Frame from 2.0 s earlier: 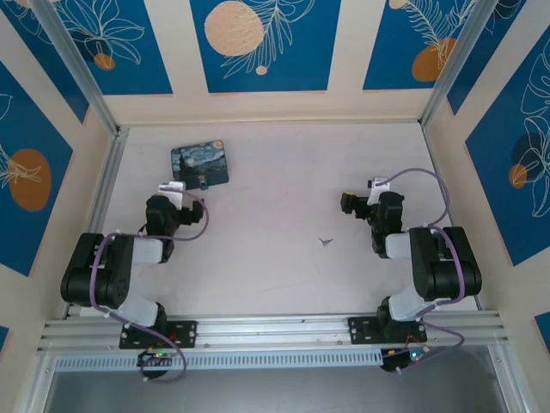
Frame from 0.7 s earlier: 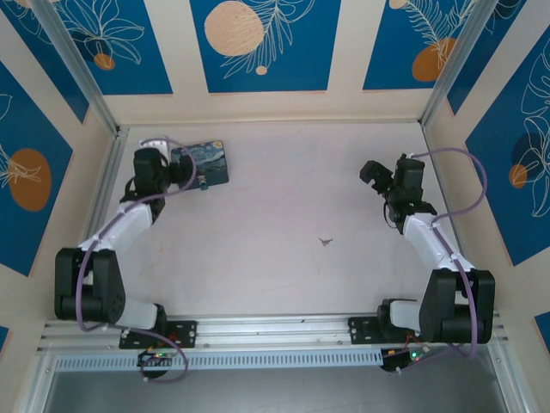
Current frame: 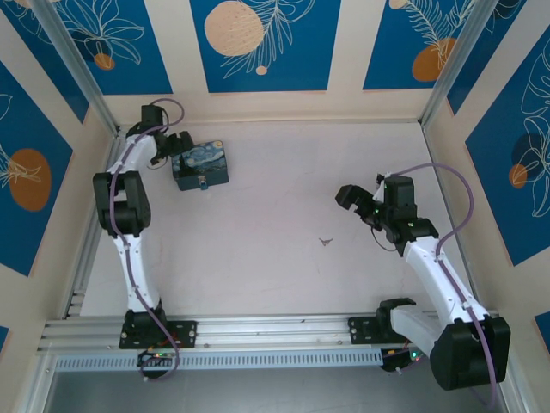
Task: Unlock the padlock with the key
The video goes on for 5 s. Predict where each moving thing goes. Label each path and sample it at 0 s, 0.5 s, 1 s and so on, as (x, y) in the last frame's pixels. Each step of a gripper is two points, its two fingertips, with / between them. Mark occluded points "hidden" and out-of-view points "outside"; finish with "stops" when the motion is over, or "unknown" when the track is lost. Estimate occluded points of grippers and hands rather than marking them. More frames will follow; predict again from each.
blue Starry Night tin box: (200, 165) (246, 182) (255, 187) (265, 192) (272, 196) stops
small blue padlock: (204, 185) (242, 202) (253, 208) (264, 214) (272, 219) stops
small metal keys on a ring: (326, 242) (326, 242) (326, 242) (326, 242) (326, 242) (326, 242) (326, 244) (324, 253) (323, 257) stops
robot's left gripper: (152, 160)/(178, 150) (207, 170)/(233, 164) (229, 189)/(255, 180) (222, 187)/(248, 176) (218, 195)/(244, 185) (214, 200)/(240, 189) (223, 205)/(250, 195) stops
robot's right gripper: (346, 194)/(369, 210) (338, 200)/(361, 216) (322, 190)/(343, 207) (293, 174)/(312, 192) (292, 166)/(309, 185) (318, 211)/(334, 222) (314, 224)/(332, 234) (308, 243)/(327, 251) (318, 240)/(336, 244) (319, 252)/(332, 252) (320, 254)/(330, 254)

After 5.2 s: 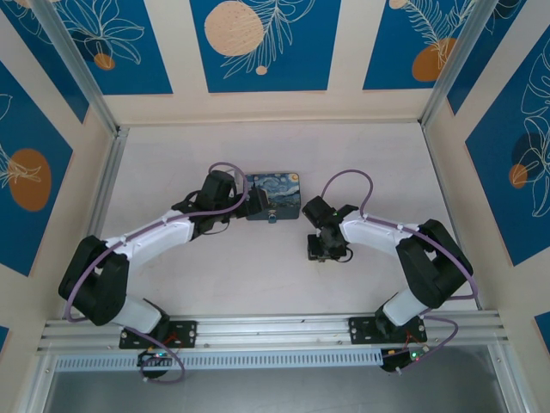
small metal keys on a ring: (322, 259) (320, 260) (320, 260) (319, 260) (318, 264) (317, 269) (316, 267) (315, 264) (305, 239) (295, 213) (290, 192)
robot's left gripper: (224, 205)/(251, 196) (225, 203)/(252, 194) (225, 202)/(252, 193) (225, 202)/(252, 193) (225, 202)/(252, 193) (225, 202)/(252, 193) (224, 202)/(252, 193) (224, 202)/(251, 193) (227, 204)/(253, 193) (249, 202)/(264, 181) (262, 194)/(265, 178)
robot's right gripper: (320, 254)/(330, 254) (322, 252)/(322, 252) (308, 245)/(323, 245) (312, 254)/(329, 252) (310, 262)/(325, 259) (310, 265)/(325, 262) (313, 261)/(325, 259) (319, 255)/(320, 255) (311, 234)/(312, 235) (300, 204)/(301, 205) (298, 186)/(298, 187)

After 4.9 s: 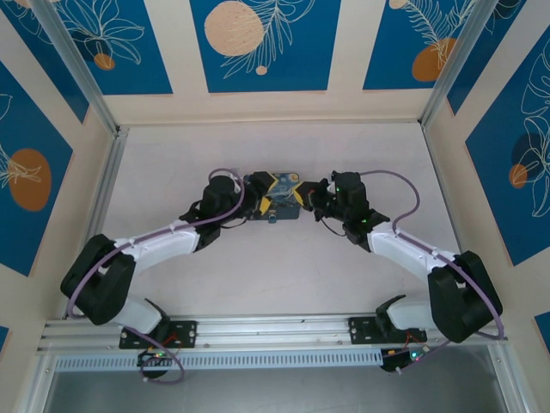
robot's left gripper: (260, 194)/(264, 175) (270, 194)/(272, 182) (275, 191)/(276, 183) (275, 188)/(275, 185) (272, 189)/(272, 189) (273, 173)/(273, 173) (281, 179)/(281, 179) (284, 182)/(284, 182) (285, 181)/(285, 181) (282, 180)/(287, 179) (260, 187)/(273, 171)
robot's right gripper: (299, 186)/(299, 187) (297, 184)/(297, 184) (296, 183)/(297, 183) (297, 185)/(297, 185) (307, 180)/(308, 193) (324, 175)/(328, 185) (312, 175)/(315, 179) (298, 179)/(301, 182) (299, 183)/(300, 185) (300, 186)/(300, 186) (295, 191)/(295, 191)

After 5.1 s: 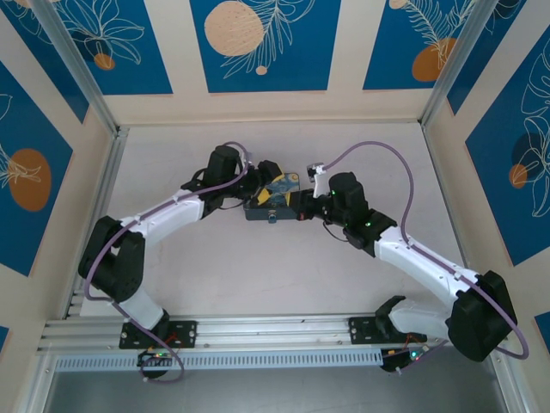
small metal keys on a ring: (285, 201) (277, 197) (276, 194) (274, 195) (267, 177) (265, 175) (263, 172) (260, 169) stops
robot's left gripper: (260, 189)/(272, 171) (265, 187)/(269, 178) (267, 188)/(269, 182) (268, 184)/(268, 184) (255, 170)/(255, 170) (254, 160)/(254, 160) (248, 155)/(248, 155) (245, 153)/(245, 153) stops
robot's right gripper: (293, 191)/(294, 191) (285, 189)/(285, 189) (284, 188)/(284, 188) (282, 191)/(287, 188) (313, 171)/(329, 174) (296, 164)/(303, 174) (280, 163)/(280, 171) (265, 161)/(264, 167) (263, 159)/(262, 162) stops

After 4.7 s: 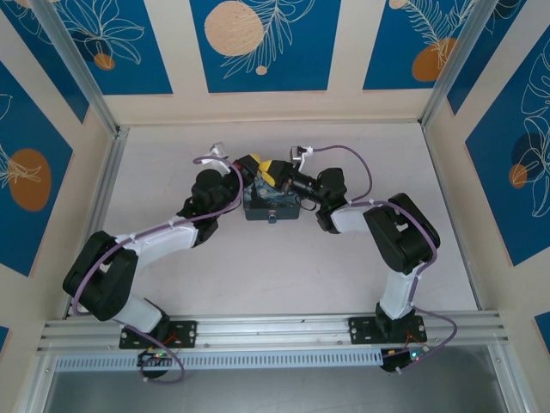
small metal keys on a ring: (260, 169) (260, 169) (259, 169) (261, 172) (269, 176) (281, 182) (288, 188) (289, 192) stops
robot's left gripper: (243, 155)/(243, 155) (243, 155)/(243, 155) (242, 154)/(242, 154) (243, 158)/(243, 157) (215, 171)/(235, 154) (225, 211)/(252, 206) (245, 224)/(271, 227) (249, 223)/(273, 228) (258, 214)/(282, 218) (265, 210)/(288, 210) (266, 209)/(286, 206)
robot's right gripper: (262, 160)/(262, 163) (262, 161)/(261, 164) (262, 162)/(261, 163) (264, 164)/(264, 165) (283, 165)/(283, 165) (293, 175)/(293, 175) (294, 184)/(294, 184) (295, 187)/(295, 187) stops

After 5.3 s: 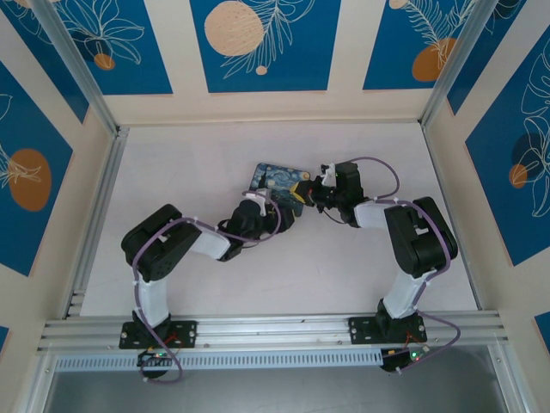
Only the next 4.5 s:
small metal keys on a ring: (289, 192) (289, 192) (288, 192) (288, 192) (288, 192) (290, 191) (293, 188) (296, 214) (290, 214) (292, 209)
robot's left gripper: (265, 210)/(282, 206) (265, 209)/(278, 204) (262, 208)/(272, 205) (262, 210)/(269, 208) (263, 208)/(268, 207) (266, 206)/(268, 206) (268, 206)/(270, 205) (269, 200)/(271, 199) (263, 203)/(265, 202) (268, 206)/(269, 205)
robot's right gripper: (295, 188)/(295, 188) (295, 188)/(295, 188) (294, 187)/(295, 188) (294, 187)/(295, 188) (294, 187)/(294, 187) (295, 189)/(296, 189) (301, 179)/(301, 180) (303, 213)/(303, 213) (297, 211)/(298, 211) (298, 204)/(299, 204)

